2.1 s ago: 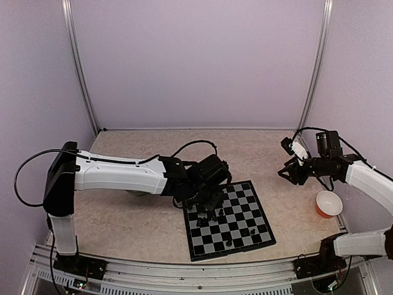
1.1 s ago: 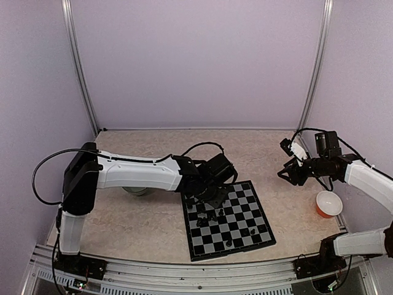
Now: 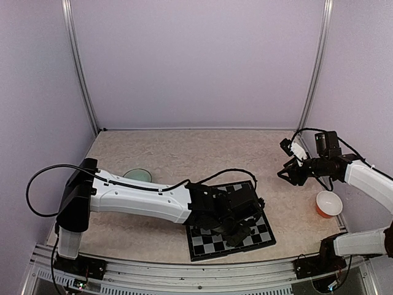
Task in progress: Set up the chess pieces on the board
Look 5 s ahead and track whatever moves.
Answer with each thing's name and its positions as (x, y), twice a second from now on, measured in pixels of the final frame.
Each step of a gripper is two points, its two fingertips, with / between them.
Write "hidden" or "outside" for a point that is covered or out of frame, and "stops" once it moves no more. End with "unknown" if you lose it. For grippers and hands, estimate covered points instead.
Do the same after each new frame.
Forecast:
robot's left gripper: (240, 232)/(242, 234) (240, 238)/(242, 240) (239, 237)/(242, 241) (237, 228)/(245, 236) (185, 191)/(197, 196) (186, 197)/(193, 200) (189, 199)/(193, 201) (194, 206)/(195, 207) (215, 218)/(216, 218) (222, 237)/(223, 238) (221, 238)/(225, 241)

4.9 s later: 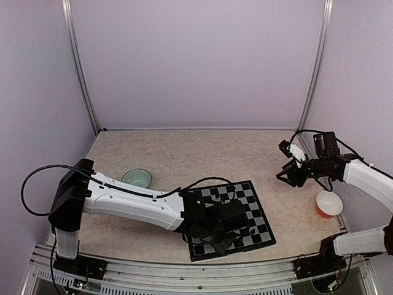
black chess piece: hidden hidden (221, 213) hidden hidden hidden hidden hidden (199, 249) stops
robot's left gripper: (222, 238)/(224, 240) (223, 233)/(230, 239) (209, 194)/(217, 198) (215, 204)/(223, 210) (219, 210)/(223, 213) (228, 213)/(231, 215) (207, 246)/(209, 248) (200, 247)/(202, 249) (198, 242)/(207, 248) (199, 199)/(207, 204) (193, 195)/(201, 198)

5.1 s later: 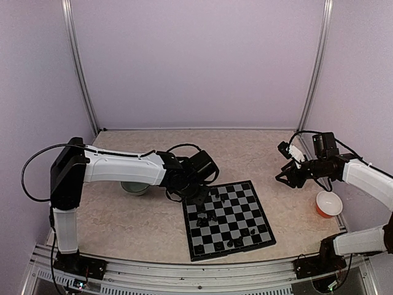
robot's left gripper: (195, 196)/(203, 199) (195, 199)/(201, 202) (200, 197)/(202, 198) (233, 202)/(235, 203) (232, 226)/(234, 227) (233, 231)/(235, 232) (234, 232)/(237, 235) (230, 215)/(236, 221) (203, 188)/(212, 193) (200, 198)/(207, 203) (200, 205)/(204, 207)

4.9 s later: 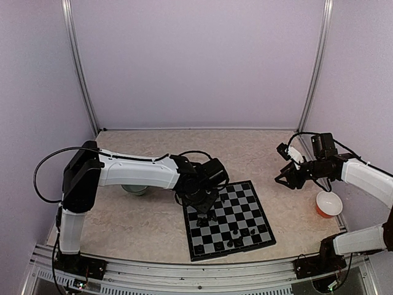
robot's left gripper: (200, 204)/(205, 207) (219, 193)/(222, 194) (261, 218)/(264, 221) (269, 234)/(271, 237) (268, 235)/(270, 238) (267, 234)/(269, 236) (264, 232)/(269, 239) (244, 202)/(253, 209) (186, 205)/(193, 209) (188, 201)/(194, 204) (190, 200)/(198, 203)

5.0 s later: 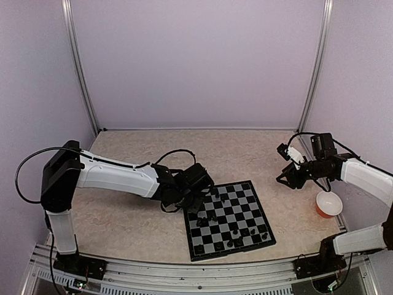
robot's left gripper: (190, 199)/(198, 203) (180, 197)/(189, 201) (182, 199)/(188, 202) (168, 199)/(178, 202) (162, 206)/(170, 209) (166, 209)/(169, 210) (242, 207)/(245, 208) (251, 235)/(252, 237) (251, 237)/(253, 239) stops

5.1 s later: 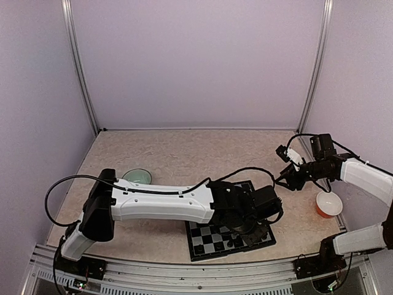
black chess pawn: hidden hidden (217, 195) (217, 195) (218, 192) (231, 209) (228, 228) (226, 234) stops
robot's left gripper: (252, 228)/(258, 235) (205, 158)/(215, 164) (177, 146)/(188, 149) (175, 135)/(188, 139) (175, 135)/(188, 139) (176, 136)/(189, 140) (177, 139)/(190, 143) (178, 139)/(190, 143) (180, 140)/(192, 144) (181, 142)/(194, 146) (182, 143)/(194, 148)
robot's right gripper: (276, 182)/(281, 174) (253, 179)/(255, 171) (221, 191)/(222, 182) (217, 197)/(217, 192) (218, 186)/(218, 185) (238, 215)/(237, 213) (228, 230)/(227, 229) (226, 235)/(225, 234) (225, 236)/(222, 229) (233, 222)/(232, 220) (237, 229)/(236, 226)

